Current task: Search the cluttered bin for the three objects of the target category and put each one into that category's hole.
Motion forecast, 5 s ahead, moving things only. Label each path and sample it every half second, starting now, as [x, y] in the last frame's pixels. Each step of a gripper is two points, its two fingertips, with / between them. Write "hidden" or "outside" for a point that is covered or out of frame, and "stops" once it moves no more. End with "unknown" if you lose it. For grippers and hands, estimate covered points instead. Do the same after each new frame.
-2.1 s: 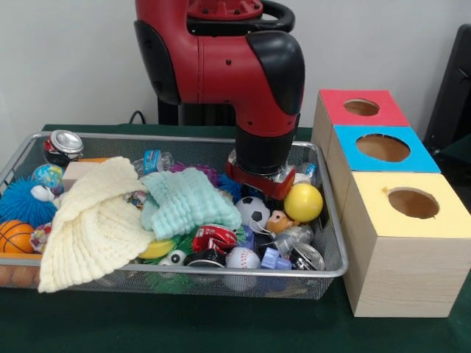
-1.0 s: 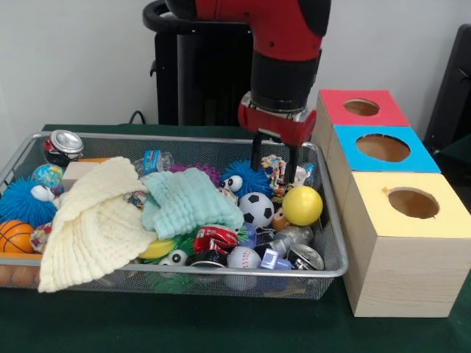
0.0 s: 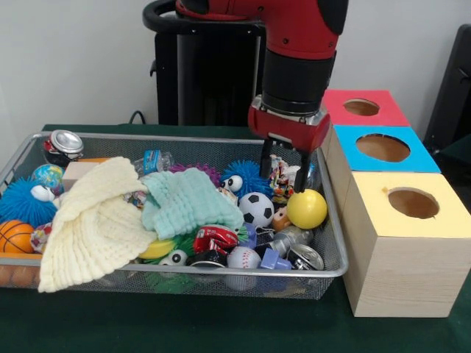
gripper: [289, 187]/[263, 178] [287, 197]/[261, 187] [288, 209]/[263, 198] [285, 197]/[265, 183] [266, 164]/[252, 150] [252, 165]/[242, 149] [244, 182]/[237, 166] [241, 189]/[235, 173] [255, 189]/[248, 174] [263, 183]/[254, 167] [249, 186]/[242, 170]

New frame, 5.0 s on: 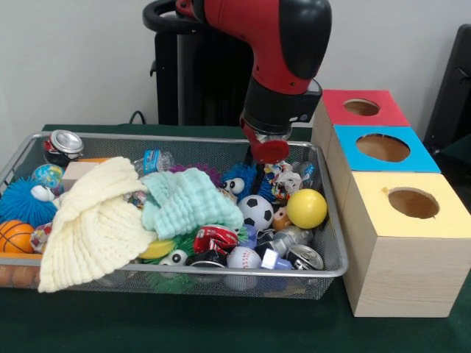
gripper: [249, 186]/[242, 169] [257, 186]/[250, 169] [273, 193]/[263, 176] [276, 199]/[265, 182] [269, 200]/[258, 182] [264, 206]/[254, 189] [266, 208]/[256, 191] [271, 210]/[260, 194] [273, 210]/[263, 193] [278, 217]/[266, 201] [276, 228]/[265, 213]

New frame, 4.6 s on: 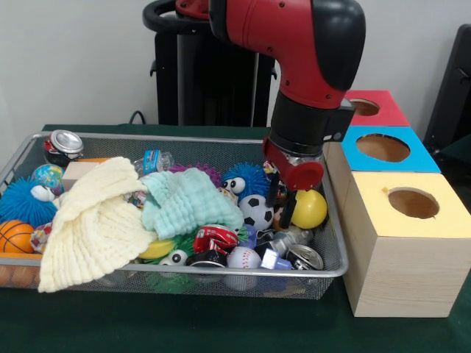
gripper: [277, 220]/[265, 204] [277, 230]/[266, 215] [276, 236]/[265, 221] [281, 234]/[269, 219] [273, 228]/[273, 227] [269, 227]/[269, 227] [267, 226]/[267, 226] [268, 224]/[268, 224] [274, 219]/[274, 219] [285, 209]/[269, 195] [285, 206]/[269, 192]

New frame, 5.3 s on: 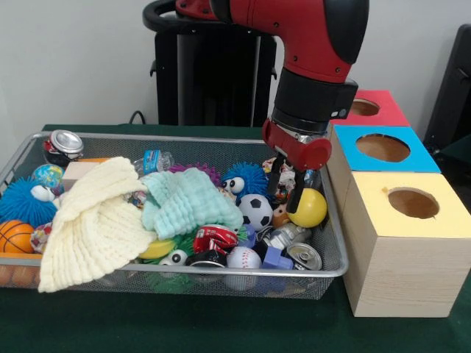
gripper: [283, 205]/[267, 191] [259, 198]/[246, 184] [252, 183]/[241, 169] [252, 180]/[241, 166] [259, 179]/[247, 165] [260, 181]/[249, 167] [257, 186]/[246, 171] [261, 193]/[251, 178] [269, 199]/[258, 184] [274, 213]/[263, 198] [274, 215]/[262, 200]

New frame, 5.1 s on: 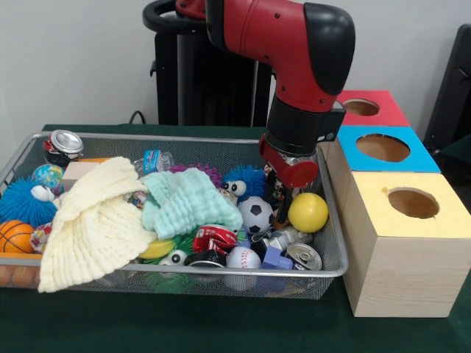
small brown plush toy: [283, 221] [281, 221] [282, 219] [281, 214] [281, 213] [283, 208] [286, 200] [280, 207] [278, 212] stops
small soccer ball: [255, 215] [252, 215] [249, 215] [246, 213] stops
crumpled colorful paper wrapper: [284, 185] hidden hidden [284, 187] [284, 186] [286, 181] [289, 175] [290, 179] [290, 181] stops
gripper: [274, 215]/[262, 200] [273, 220]/[262, 205] [268, 233]/[257, 219] [260, 220]/[260, 220] [260, 219]/[260, 219] [261, 213]/[261, 213] [265, 195]/[265, 195] [264, 195]/[264, 195] [264, 198]/[264, 198] [266, 195]/[266, 195] [266, 174]/[266, 174]

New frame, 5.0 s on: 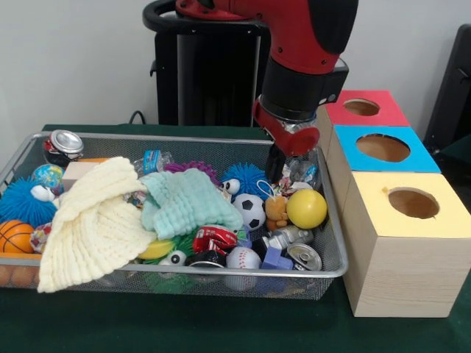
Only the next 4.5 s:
gripper: [266, 175]/[266, 175] [272, 161]/[272, 161] [271, 161]/[271, 161] [277, 172]/[262, 155] [271, 182]/[256, 165] [249, 210]/[235, 194] [246, 210]/[233, 194] [261, 193]/[248, 177] [267, 185]/[253, 170] [263, 190]/[250, 174]

